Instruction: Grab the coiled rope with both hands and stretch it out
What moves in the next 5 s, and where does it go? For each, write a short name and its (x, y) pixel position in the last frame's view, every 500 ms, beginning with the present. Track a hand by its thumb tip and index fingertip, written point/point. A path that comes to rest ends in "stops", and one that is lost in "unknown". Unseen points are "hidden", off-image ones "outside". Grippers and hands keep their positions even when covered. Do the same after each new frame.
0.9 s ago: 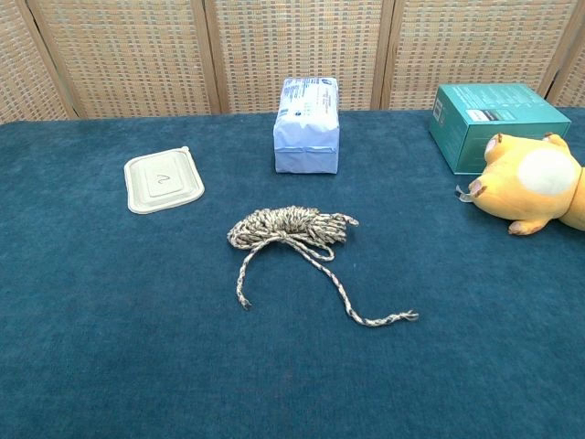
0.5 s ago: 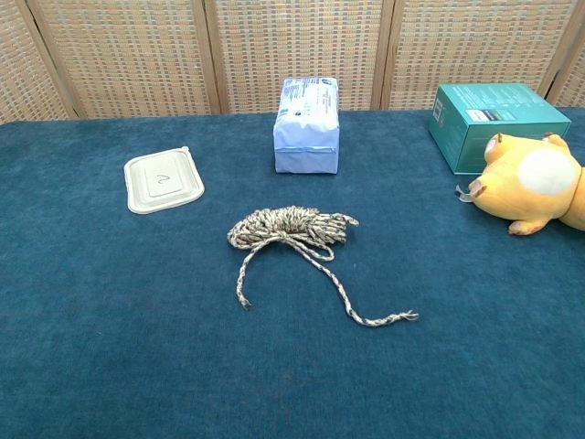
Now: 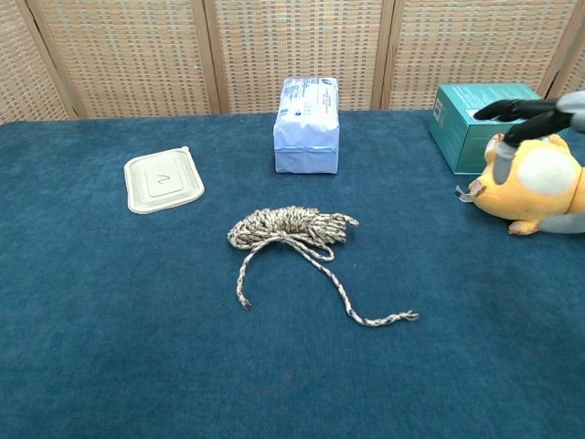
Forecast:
left robot hand: outside outside outside outside outside outside (0, 203)/(41, 138) (61, 225)/(100, 172) (163, 261)/(195, 230) (218, 285)/(243, 267) (236, 294)/(250, 283)
right robot hand: (539, 225)/(499, 182) (414, 292)/(393, 270) (395, 311)/(380, 295) (388, 323)/(376, 310) (386, 328)/(377, 317) (387, 321)/(384, 315) (396, 298)/(393, 291) (397, 288)/(395, 282) (392, 291)/(390, 285) stops

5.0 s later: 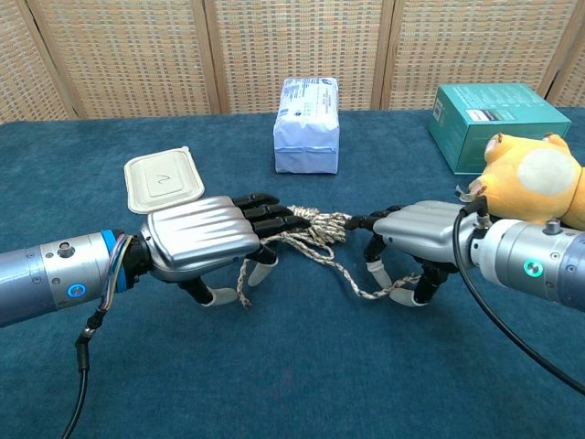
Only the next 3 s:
coiled beige braided rope: (293, 231) (293, 231) (293, 231) (293, 231) (289, 231) (282, 238) (281, 240)
left robot hand: (237, 294)/(250, 284) (241, 302)/(253, 294) (244, 305)/(249, 300) (233, 291)/(236, 287) (175, 233)/(179, 229) (60, 191)/(63, 187) (46, 218)/(92, 120)
right robot hand: (390, 294)/(388, 288) (391, 294)/(389, 288) (394, 293)/(391, 287) (400, 287)/(398, 282) (424, 256)/(421, 251) (548, 205)/(545, 199) (559, 211)/(505, 129)

